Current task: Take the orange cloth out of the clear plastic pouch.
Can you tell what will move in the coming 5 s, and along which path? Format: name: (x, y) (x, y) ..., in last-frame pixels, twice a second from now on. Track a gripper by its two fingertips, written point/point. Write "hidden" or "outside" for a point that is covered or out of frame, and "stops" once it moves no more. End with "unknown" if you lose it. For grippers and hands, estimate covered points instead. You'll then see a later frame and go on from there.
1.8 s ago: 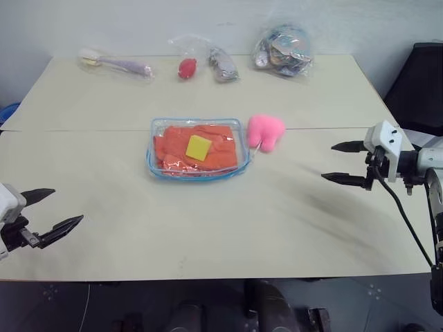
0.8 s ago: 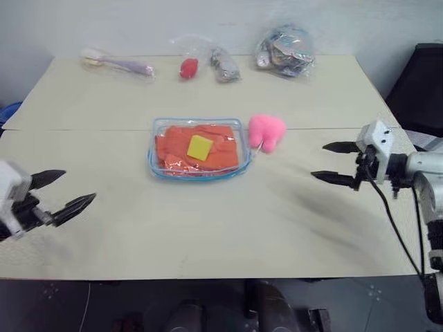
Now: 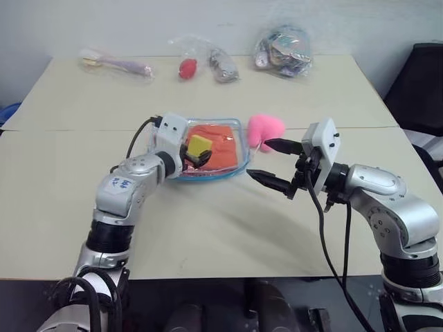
yellow square sponge: (199, 147) (200, 147) (126, 147) (48, 179) (29, 203) hidden (25, 205) (25, 205) (25, 205) (25, 205) hidden
clear plastic pouch with blue trim: (198, 149) (198, 149) (198, 149) (198, 149) (198, 149) (198, 149) (199, 149) (190, 162) (184, 178) (185, 181) (181, 183)
orange cloth: (196, 149) (196, 149) (196, 149) (196, 149) (196, 149) (196, 149) (196, 149) (188, 163) (183, 179) (185, 182) (180, 184)
pink plush charm: (265, 131) (265, 131) (265, 131) (265, 131) (265, 131) (265, 131) (265, 131) (264, 148) (264, 165) (263, 165) (256, 164)
left gripper: (189, 141)/(212, 151) (193, 141)/(208, 150) (121, 142)/(135, 149) (44, 173)/(58, 172) (66, 155)/(90, 170) (142, 154)/(156, 181) (165, 164)/(171, 178) (157, 182)/(157, 189) (144, 195)/(141, 204) (146, 192)/(152, 211) (153, 173)/(165, 196)
right gripper: (264, 142)/(246, 171) (262, 144)/(245, 174) (254, 156)/(243, 190) (244, 160)/(240, 198) (241, 157)/(239, 194) (246, 156)/(242, 194) (251, 160)/(245, 197) (260, 171)/(255, 208) (270, 178)/(267, 214) (278, 155)/(266, 184) (271, 151)/(258, 167)

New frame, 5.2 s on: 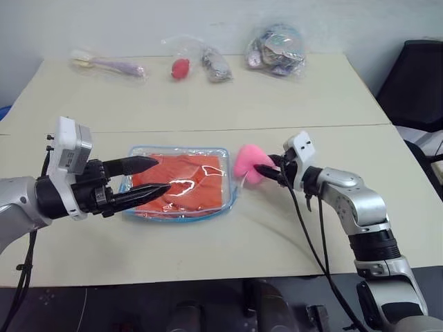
pink plush charm: (253, 164) (240, 192) (225, 227) (218, 247) (228, 239) (230, 239) (229, 239) (213, 240) (209, 246) (210, 245) (206, 246)
left gripper: (159, 162)/(171, 185) (163, 169)/(175, 193) (169, 177)/(179, 203) (177, 187)/(185, 213) (194, 209)/(199, 237) (211, 216)/(215, 246) (224, 222)/(227, 247) (205, 236)/(206, 239) (199, 241)/(199, 244) (199, 241)/(200, 244) (195, 242)/(196, 246)
right gripper: (264, 156)/(253, 167) (250, 183)/(246, 194) (232, 216)/(236, 230) (221, 232)/(229, 254) (227, 221)/(234, 246) (249, 194)/(252, 221) (263, 172)/(264, 199) (250, 184)/(253, 210) (224, 199)/(227, 217) (219, 207)/(221, 219) (217, 213)/(220, 222)

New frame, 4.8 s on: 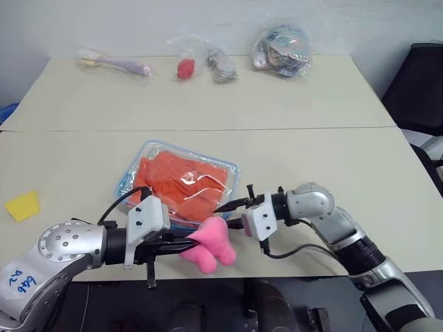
clear plastic pouch with blue trim: (179, 185) (182, 185) (217, 182) (219, 182) (219, 183) (222, 183) (225, 183) (227, 182) (233, 182) (239, 183) (242, 182)
orange cloth: (179, 186) (182, 185) (214, 183) (216, 183) (217, 184) (219, 184) (222, 184) (225, 182) (231, 182) (237, 183) (239, 182)
pink plush charm: (210, 245) (199, 248) (118, 218) (111, 209) (118, 217) (121, 218) (125, 217) (133, 215) (144, 212) (152, 211) (156, 212)
left gripper: (199, 241)/(200, 244) (189, 242)/(191, 248) (107, 214)/(111, 219) (100, 204)/(105, 211) (74, 183)/(95, 208) (146, 184)/(152, 216) (189, 186)/(187, 218) (191, 189)/(188, 202) (198, 188)/(196, 194) (206, 187)/(204, 194) (210, 189)/(208, 195)
right gripper: (213, 212)/(219, 224) (221, 215)/(223, 219) (269, 194)/(271, 198) (273, 193)/(276, 199) (279, 178)/(280, 212) (270, 181)/(268, 217) (264, 186)/(259, 222) (261, 191)/(257, 228) (256, 195)/(254, 217) (251, 197)/(250, 207) (253, 195)/(252, 212)

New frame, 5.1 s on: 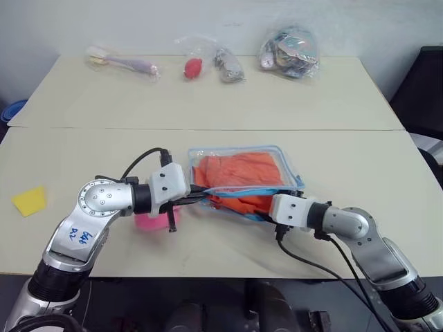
clear plastic pouch with blue trim: (243, 182) (243, 182) (242, 181) (241, 180) (240, 180) (256, 180) (269, 173) (266, 163) (236, 137) (229, 152) (223, 168)
orange cloth: (239, 182) (239, 182) (237, 181) (233, 178) (234, 178) (245, 190) (244, 200) (232, 217) (229, 243) (275, 221) (322, 199)
pink plush charm: (156, 212) (159, 212) (159, 212) (161, 212) (165, 211) (167, 212) (181, 201) (190, 192) (192, 191) (184, 202) (177, 213)
left gripper: (211, 190)/(209, 195) (212, 187)/(210, 193) (213, 187)/(210, 192) (215, 187)/(213, 192) (216, 183)/(214, 187) (220, 179)/(219, 183) (226, 162)/(227, 165) (224, 147)/(226, 151) (204, 136)/(206, 142) (189, 143)/(192, 161) (174, 149)/(178, 180)
right gripper: (253, 194)/(252, 212) (252, 194)/(251, 212) (245, 194)/(244, 210) (240, 185)/(235, 199) (242, 184)/(237, 195) (254, 197)/(252, 205) (255, 209)/(253, 219) (253, 220)/(251, 234) (265, 217)/(264, 233) (304, 208)/(301, 225) (343, 199)/(338, 217)

